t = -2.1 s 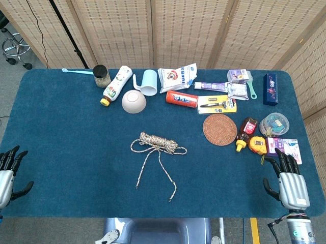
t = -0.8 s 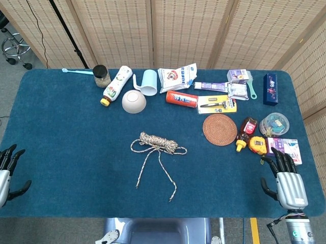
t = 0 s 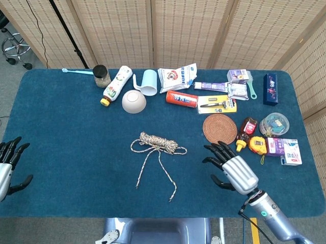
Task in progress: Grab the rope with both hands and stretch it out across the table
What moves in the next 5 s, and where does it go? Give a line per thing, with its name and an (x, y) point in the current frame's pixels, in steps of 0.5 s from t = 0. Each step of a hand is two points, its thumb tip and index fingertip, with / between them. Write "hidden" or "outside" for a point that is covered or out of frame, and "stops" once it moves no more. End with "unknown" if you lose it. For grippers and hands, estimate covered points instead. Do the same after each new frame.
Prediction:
right robot hand: (212, 175)/(202, 162) (184, 184)/(174, 176) (180, 187)/(170, 181) (175, 184)/(168, 180) (173, 182)/(166, 179) (171, 182)/(164, 180) (171, 182)/(165, 180) stops

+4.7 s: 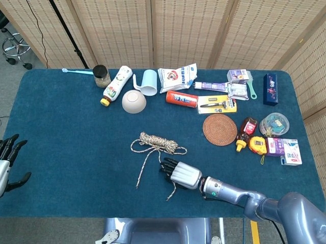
left robot hand: (31, 173)/(27, 141) (30, 173)/(27, 141) (30, 172)/(27, 140) (32, 170)/(29, 137) (40, 170)/(43, 139) (61, 172)/(71, 152) (89, 172)/(100, 162) (112, 175)/(122, 169) (130, 174)/(136, 172) (138, 174)/(142, 174) (142, 175)/(145, 175)
right robot hand: (171, 181)/(167, 179) (170, 181)/(167, 179) (170, 182)/(166, 180) (170, 182)/(166, 180) (172, 179)/(168, 177) (175, 174)/(171, 173) (178, 172)/(175, 171) (181, 171)/(178, 169) (185, 172)/(182, 169) (187, 172)/(185, 170) (189, 172)/(187, 170)

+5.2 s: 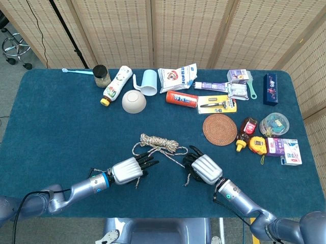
left robot hand: (142, 175)/(146, 175) (142, 175)/(146, 174) (142, 175)/(146, 175) (143, 175)/(146, 175) (142, 175)/(146, 175) (144, 176)/(147, 176) (145, 176)/(148, 176) (143, 174)/(145, 174) (135, 167)/(137, 166) (121, 154)/(123, 153) (105, 143)/(107, 142)
right robot hand: (190, 172)/(187, 170) (191, 172)/(188, 170) (191, 172)/(188, 170) (192, 173)/(189, 171) (192, 173)/(189, 171) (193, 173)/(190, 171) (193, 173)/(191, 171) (193, 172)/(190, 170) (193, 170)/(191, 168) (198, 164)/(196, 162) (208, 158)/(206, 156)

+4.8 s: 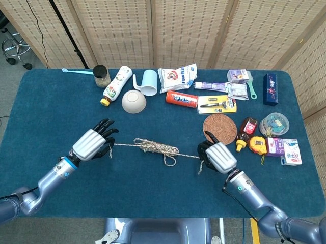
beige braided rope bundle: (157, 150) (158, 147) (157, 145) (154, 143) (151, 143) (149, 143) (151, 144) (153, 147) (154, 150) stops
left robot hand: (110, 146)/(112, 145) (98, 138)/(100, 137) (81, 131)/(83, 129) (55, 123)/(56, 121) (43, 121)/(44, 119) (37, 119)/(39, 117) (65, 122)/(67, 120) (99, 132)/(104, 126) (113, 148)/(127, 126) (88, 151)/(98, 119) (44, 158)/(44, 122)
right robot hand: (203, 160)/(201, 158) (215, 155)/(213, 152) (225, 151)/(223, 149) (234, 150)/(232, 148) (241, 150)/(239, 148) (245, 150)/(242, 148) (229, 150)/(226, 149) (208, 151)/(204, 145) (196, 153)/(186, 131) (215, 153)/(207, 129) (246, 155)/(241, 135)

